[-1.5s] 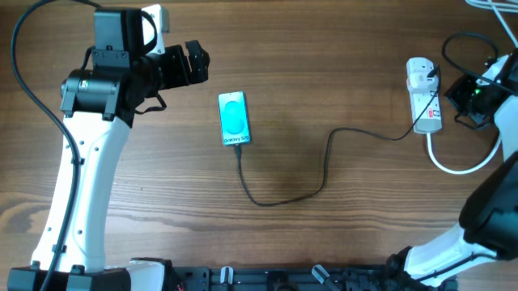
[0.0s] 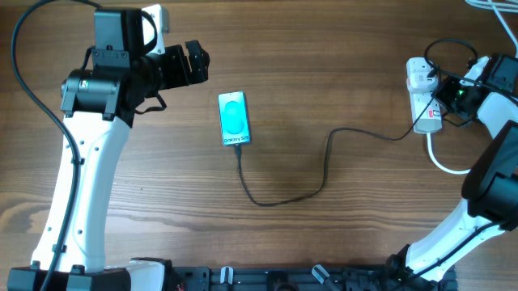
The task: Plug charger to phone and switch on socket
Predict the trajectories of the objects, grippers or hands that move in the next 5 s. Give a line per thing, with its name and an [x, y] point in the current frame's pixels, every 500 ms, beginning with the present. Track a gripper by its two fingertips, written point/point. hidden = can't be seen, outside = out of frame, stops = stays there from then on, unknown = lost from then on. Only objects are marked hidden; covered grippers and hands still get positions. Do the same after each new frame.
robot's left gripper: [166, 65]/[207, 57] [166, 65]/[207, 57] [166, 65]/[207, 57] [166, 65]/[207, 57] [166, 65]/[207, 57] [165, 65]/[207, 57] [165, 65]/[207, 57] [165, 65]/[207, 57] [157, 62]/[200, 56] [158, 133]/[200, 138] [160, 154]/[200, 159]
robot's right gripper: [437, 92]/[437, 93] [433, 92]/[433, 92] [447, 95]/[447, 95] [388, 108]/[414, 111] [380, 104]/[418, 119] [354, 145]/[395, 133] [352, 160]/[393, 147] stops

